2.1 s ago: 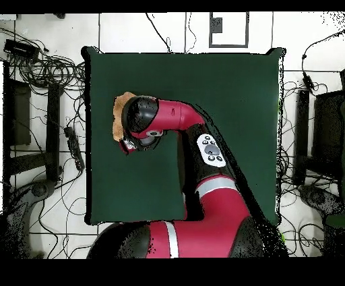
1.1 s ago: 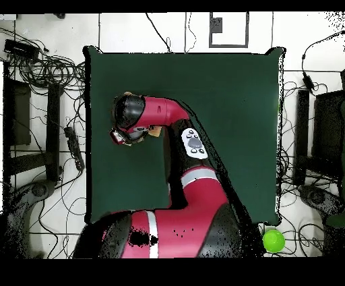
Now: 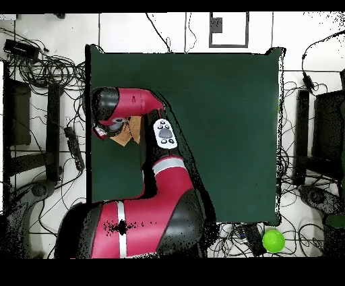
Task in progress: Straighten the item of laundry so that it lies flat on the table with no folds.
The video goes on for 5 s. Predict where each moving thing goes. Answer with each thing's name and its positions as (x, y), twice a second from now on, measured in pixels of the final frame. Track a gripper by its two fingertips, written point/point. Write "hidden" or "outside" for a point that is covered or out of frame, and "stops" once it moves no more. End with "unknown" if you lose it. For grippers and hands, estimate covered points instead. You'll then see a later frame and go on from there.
gripper: (104, 138)/(113, 133) (110, 137)/(119, 132) (117, 132)/(126, 127) (119, 125)/(128, 121) (120, 122)/(130, 117) (128, 118)/(137, 113) (135, 118)/(144, 113) (134, 126)/(143, 121) (132, 132)/(142, 127) (133, 133)/(142, 127) (134, 136)/(143, 130)

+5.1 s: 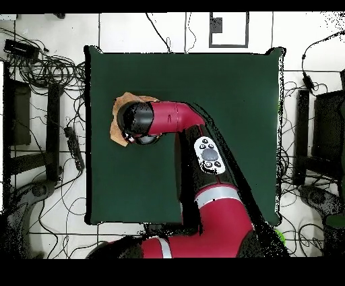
gripper: (134, 138)/(143, 132) (132, 140)/(141, 134) (123, 139)/(132, 133) (120, 139)/(128, 132) (122, 139)/(131, 133) (126, 139)/(134, 133) (127, 139)/(136, 133) (127, 138)/(135, 132) (133, 135)/(133, 135) (131, 136)/(131, 136) (130, 139)/(130, 139)

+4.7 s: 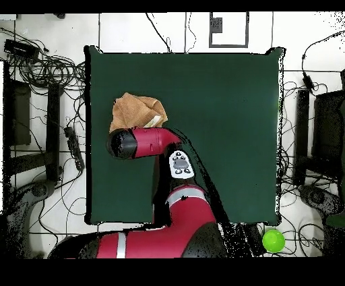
gripper: (131, 136)/(131, 136) (130, 140)/(130, 140) (129, 148)/(129, 148) (131, 148)/(131, 148) (127, 149)/(136, 144) (125, 140)/(134, 135) (125, 129)/(134, 124) (125, 126)/(134, 121) (125, 126)/(134, 121) (129, 121)/(130, 121) (129, 121)/(129, 121)

